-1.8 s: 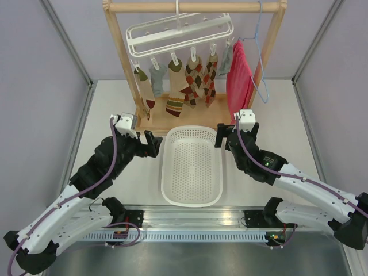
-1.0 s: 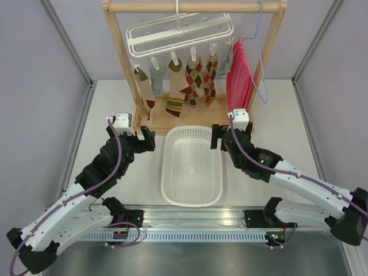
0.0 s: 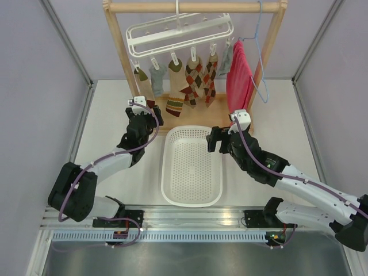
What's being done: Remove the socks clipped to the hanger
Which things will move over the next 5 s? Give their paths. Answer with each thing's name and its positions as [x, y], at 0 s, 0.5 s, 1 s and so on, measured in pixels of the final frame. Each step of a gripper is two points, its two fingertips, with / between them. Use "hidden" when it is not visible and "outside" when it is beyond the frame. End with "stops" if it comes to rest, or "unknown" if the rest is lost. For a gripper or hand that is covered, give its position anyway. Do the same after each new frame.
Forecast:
beige striped sock: [145, 92] [144, 91] [141, 95] [140, 104] [146, 112] [150, 115] [151, 115] [152, 114] [152, 114] [155, 137] [156, 149]
grey ankle sock: [158, 79] [157, 78] [156, 76] [157, 77] [161, 82] [164, 85] stops
robot's left gripper: [142, 111]/[159, 110] [148, 109]/[148, 109] [141, 110]/[141, 110] [145, 126]/[145, 126] [145, 135]/[145, 135] [149, 139]/[149, 139] [150, 141]/[150, 141] stops
robot's right gripper: [208, 136]/[228, 133] [209, 138]/[229, 135] [207, 140]/[226, 136] [189, 131]/[208, 124] [153, 110]/[172, 100] [142, 96]/[162, 85] [142, 84]/[162, 72] [138, 88]/[156, 76] [133, 81]/[148, 72] [140, 75]/[140, 75] [139, 76]/[141, 74]

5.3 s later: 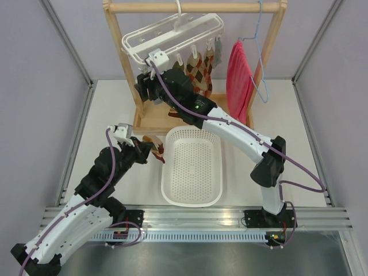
beige striped sock: [155, 147] [154, 149] [165, 145] [178, 144] [193, 162] [194, 172] stops
robot's left gripper: [152, 142]/[152, 142] [152, 142]/[152, 142] [156, 130]/[156, 130] [177, 134]/[177, 134] [189, 150]/[189, 150] [179, 140]/[195, 151] [146, 126]/[167, 129] [152, 117]/[174, 121] [144, 106]/[165, 106] [149, 100]/[169, 100] [152, 94]/[166, 94]
robot's right gripper: [136, 85]/[148, 78] [155, 108]/[168, 100] [196, 117]/[210, 114] [227, 115]/[241, 116] [232, 119]/[245, 120] [233, 121]/[246, 122] [231, 124]/[244, 124] [230, 126]/[243, 127] stops

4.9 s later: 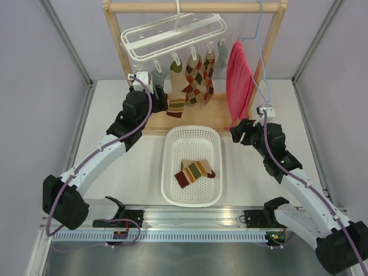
grey ankle sock: [160, 82] [162, 83] [158, 89] [162, 96] [166, 99] [167, 100] [168, 101] [167, 102] [167, 103] [168, 104] [170, 104]
beige striped sock: [178, 90] [178, 90] [177, 90] [183, 90] [181, 92] [183, 90] [184, 91] [182, 91] [183, 91] stops
robot's left gripper: [151, 95]/[166, 95] [162, 96]/[162, 96] [160, 101]/[160, 101] [163, 111]/[163, 111] [167, 114]/[167, 114] [168, 116]/[168, 116] [168, 117]/[168, 117] [167, 117]/[167, 117] [168, 119]/[168, 119] [170, 120]/[170, 120] [171, 121]/[171, 121]
robot's right gripper: [231, 129]/[243, 128] [230, 130]/[242, 129] [225, 133]/[236, 131] [209, 132]/[219, 128] [194, 119]/[205, 115] [176, 91]/[189, 86] [171, 79]/[185, 74] [172, 72]/[184, 66] [166, 77]/[174, 68] [163, 81]/[170, 72] [161, 77]/[166, 68]

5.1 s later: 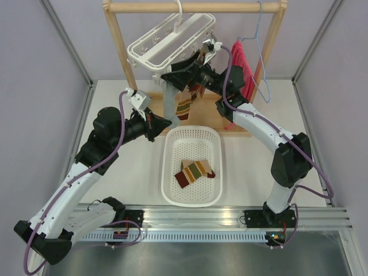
grey ankle sock: [170, 104] [171, 104] [170, 104] [170, 104] [170, 105] [172, 105] [172, 112] [171, 121] [175, 126] [183, 141] [189, 160]
robot's left gripper: [171, 121]/[171, 121] [171, 122]/[171, 122] [171, 122]/[171, 122] [171, 122]/[171, 122] [172, 123]/[172, 123] [173, 123]/[173, 123] [175, 127]/[175, 127] [177, 130]/[177, 130] [179, 134]/[179, 134] [190, 149]/[190, 149] [191, 166]/[191, 166]
robot's right gripper: [162, 76]/[166, 68] [164, 75]/[166, 67] [163, 77]/[165, 69] [163, 76]/[164, 70] [163, 73]/[163, 72] [163, 73]/[164, 68] [164, 75]/[166, 67] [170, 72]/[170, 65] [175, 89]/[179, 84] [197, 100]/[209, 96] [217, 114]/[231, 113]

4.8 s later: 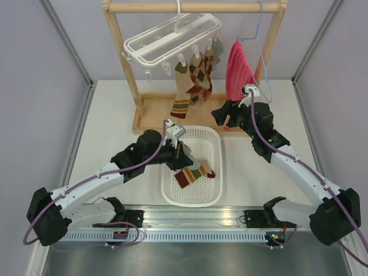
grey ankle sock: [190, 157] [187, 165] stops
beige striped sock: [183, 91] [183, 91] [183, 91] [183, 91] [183, 91] [183, 91] [183, 93] [182, 100] [187, 107] [182, 107] [180, 110]
robot's left gripper: [193, 162]/[193, 162] [189, 165]/[197, 169] [176, 155]/[194, 161] [163, 133]/[182, 135] [170, 100]/[187, 104] [180, 89]/[193, 93] [185, 90]/[185, 90] [179, 93]/[179, 93] [192, 105]/[192, 105] [188, 105]/[188, 105] [185, 109]/[185, 109]
robot's right gripper: [213, 112]/[226, 111] [220, 114]/[234, 114] [221, 115]/[234, 115] [219, 119]/[232, 118] [218, 120]/[230, 119] [218, 120]/[230, 119] [216, 123]/[228, 122] [217, 123]/[228, 122] [216, 108]/[228, 106] [200, 85]/[215, 82] [185, 76]/[201, 73]

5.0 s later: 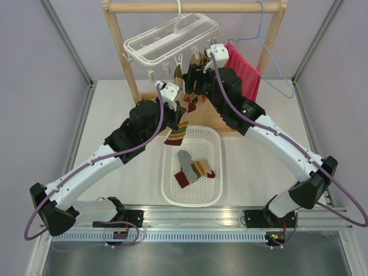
beige striped sock: [180, 110] [179, 109] [178, 109] [178, 109] [178, 109] [178, 109] [179, 109] [179, 109] [179, 111] [179, 116] [180, 121]
robot's right gripper: [185, 75]/[202, 72] [185, 71]/[202, 68] [180, 62]/[198, 59] [171, 68]/[188, 64] [169, 62]/[187, 58] [178, 57]/[180, 56] [178, 57]/[183, 56] [171, 57]/[188, 55] [176, 55]/[181, 54] [176, 54]/[181, 54] [182, 73]/[201, 70]

